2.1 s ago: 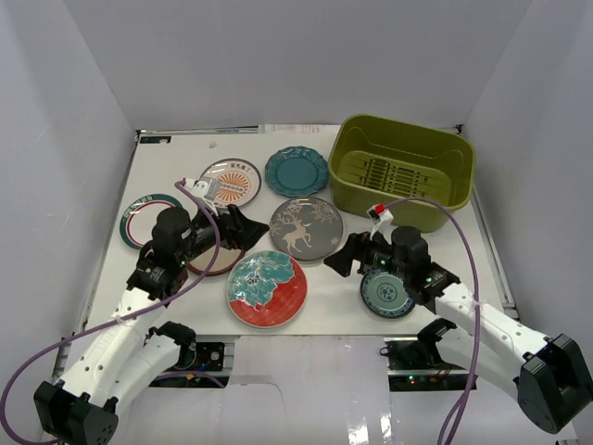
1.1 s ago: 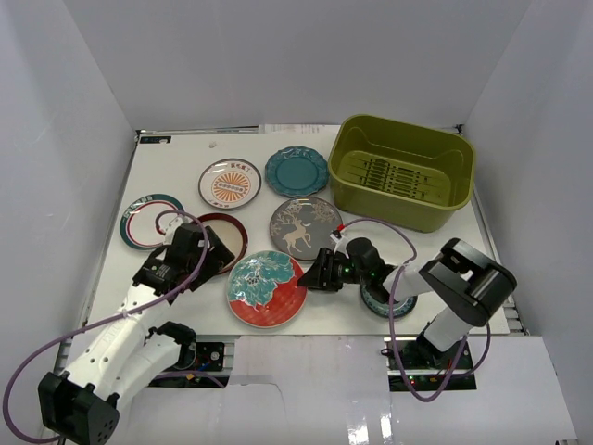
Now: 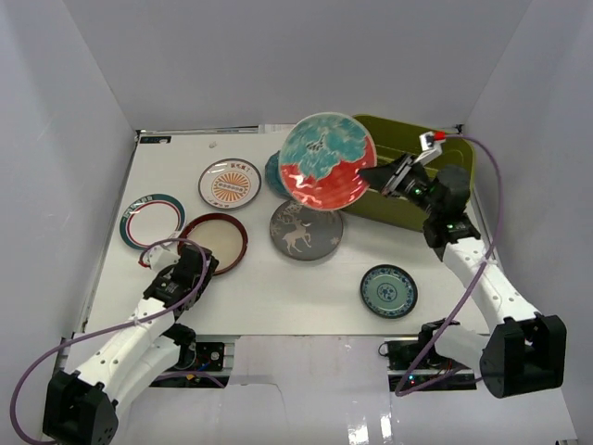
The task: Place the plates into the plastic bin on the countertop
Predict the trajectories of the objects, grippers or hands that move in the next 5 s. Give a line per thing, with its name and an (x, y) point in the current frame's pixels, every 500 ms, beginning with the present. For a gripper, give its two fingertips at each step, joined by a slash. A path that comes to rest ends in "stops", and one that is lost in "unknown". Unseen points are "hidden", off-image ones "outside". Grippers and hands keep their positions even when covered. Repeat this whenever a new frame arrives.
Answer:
red and teal floral plate: (327, 161) (391, 155) (395, 177) (385, 180) stops
cream plate with maroon rim: (212, 244) (212, 244) (213, 244) (215, 242) (221, 243) (234, 247) (242, 244) (275, 225) (343, 174) (403, 164) (406, 179)
robot's left gripper: (196, 285)/(210, 261) (197, 283)/(210, 260) (198, 276)/(206, 261) (200, 271)/(202, 267) (203, 261)/(206, 259) (201, 254)/(204, 252) (209, 249)/(211, 247) (221, 244)/(223, 242) (243, 230)/(258, 222) (260, 243)/(276, 234) (276, 234)/(284, 229)
robot's right gripper: (359, 170)/(360, 171) (417, 172)/(419, 172) (415, 182)/(422, 187) (413, 169)/(436, 184) (337, 206)/(357, 206) (287, 253)/(302, 252) (270, 251)/(285, 254) (281, 235)/(285, 237) (379, 167)/(381, 169) (422, 181)/(425, 183) (423, 177)/(438, 189)

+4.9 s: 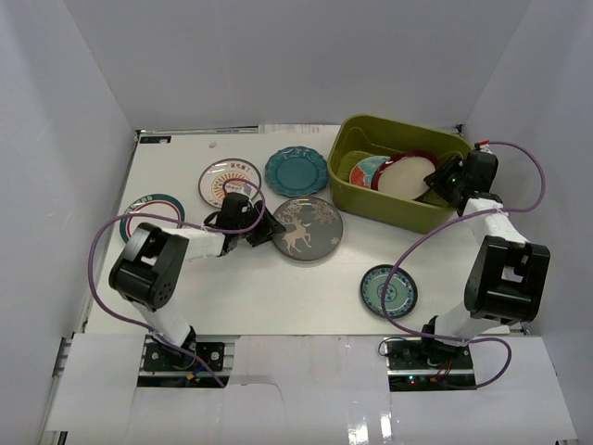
grey reindeer plate: (306, 228) (312, 228) (298, 251) (311, 245) (335, 179) (407, 141) (408, 174) (405, 180) stops
white plate with orange sunburst: (230, 183) (230, 183) (230, 183) (230, 183) (230, 183) (230, 183) (230, 182) (236, 179) (244, 196) (281, 196) (343, 176)
robot's left gripper: (273, 236)/(284, 229) (284, 225)/(284, 225) (267, 251)/(267, 251) (277, 250)/(277, 250) (257, 201)/(272, 191) (219, 219)/(232, 201) (219, 208)/(229, 193) (220, 195)/(220, 195) (215, 208)/(215, 208) (251, 214)/(251, 214) (255, 181)/(266, 171)
robot's right gripper: (425, 178)/(433, 185) (420, 162)/(443, 175) (346, 218)/(366, 219) (336, 248)/(340, 249) (367, 171)/(368, 172) (432, 149)/(432, 149) (425, 172)/(436, 181) (423, 164)/(444, 179) (326, 191)/(345, 191) (305, 197)/(315, 198) (381, 156)/(381, 156)

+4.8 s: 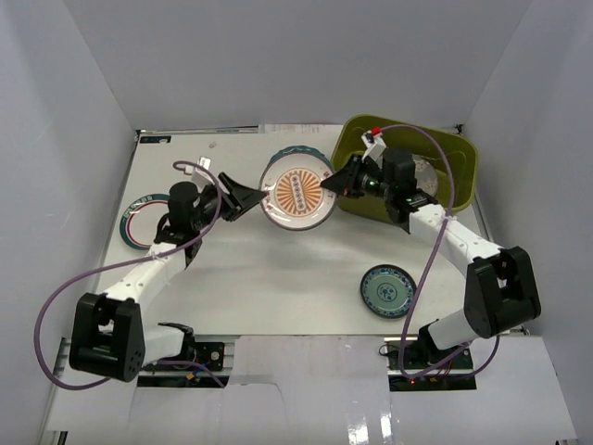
white plate with orange sunburst: (297, 191) (403, 156) (408, 174) (403, 173) stops
teal scalloped plate: (298, 171) (298, 171) (298, 171) (296, 177) (281, 210) (281, 229) (291, 235) (367, 162) (405, 164) (404, 173) (401, 173)
robot's left gripper: (257, 200)/(264, 193) (261, 198)/(274, 186) (272, 184)/(279, 176) (279, 177)/(279, 177) (252, 217)/(252, 217) (256, 231)/(256, 231) (260, 238)/(262, 236) (227, 205)/(242, 195) (183, 238)/(197, 215) (155, 259)/(161, 230) (152, 249)/(153, 229)
robot's right gripper: (323, 182)/(323, 182) (426, 161)/(426, 161) (418, 163)/(438, 180) (389, 164)/(410, 172) (324, 224)/(340, 222) (315, 241)/(331, 247) (317, 234)/(318, 234) (390, 160)/(391, 160) (433, 173)/(434, 174) (425, 161)/(442, 178) (420, 138)/(439, 149)

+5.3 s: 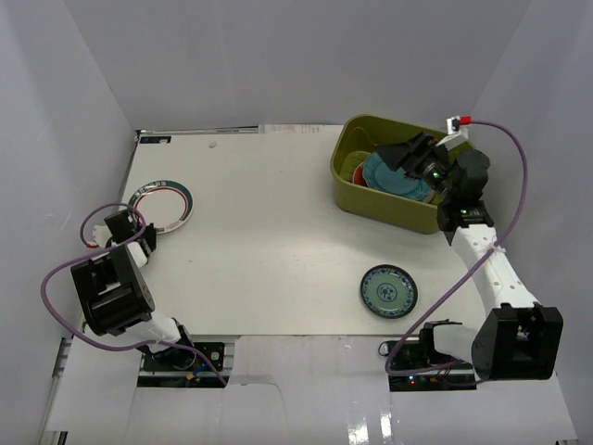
white plate with green and red rim: (160, 207) (205, 207) (256, 197) (314, 180) (408, 153) (403, 170) stops
small blue patterned plate: (388, 291) (388, 291) (388, 291) (388, 291) (388, 291) (391, 293) (382, 295) (356, 275) (324, 237) (351, 180) (405, 167)
robot's left gripper: (155, 231)/(155, 231) (201, 218)/(201, 218) (231, 215)/(231, 215) (273, 238)/(281, 230) (334, 255)/(349, 251) (364, 270)/(382, 272) (376, 278)/(376, 278) (304, 244)/(304, 244) (299, 227)/(299, 227) (239, 192)/(269, 194) (213, 212)/(244, 209)
robot's right gripper: (376, 146)/(390, 152) (278, 188)/(295, 185) (280, 192)/(297, 190) (357, 152)/(358, 152) (430, 158)/(431, 159) (431, 148)/(451, 163) (411, 165)/(427, 175) (354, 203)/(375, 201) (343, 226)/(344, 225) (389, 156)/(389, 157) (418, 166)/(430, 173)

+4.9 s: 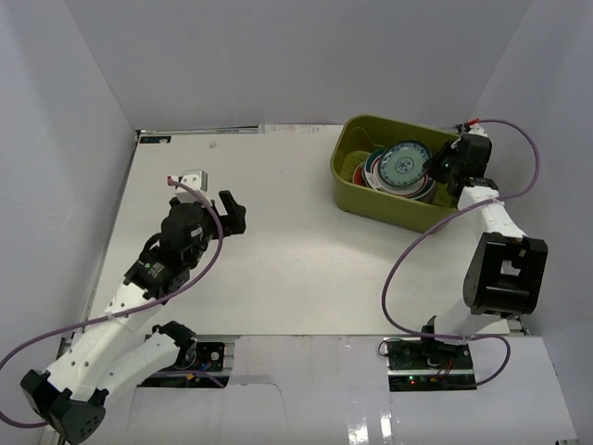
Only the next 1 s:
robot's left gripper: (211, 210)/(243, 207) (217, 212)/(248, 211) (220, 169)/(252, 172)
robot's right gripper: (425, 164)/(426, 165) (424, 145)/(447, 159) (426, 145)/(452, 146)

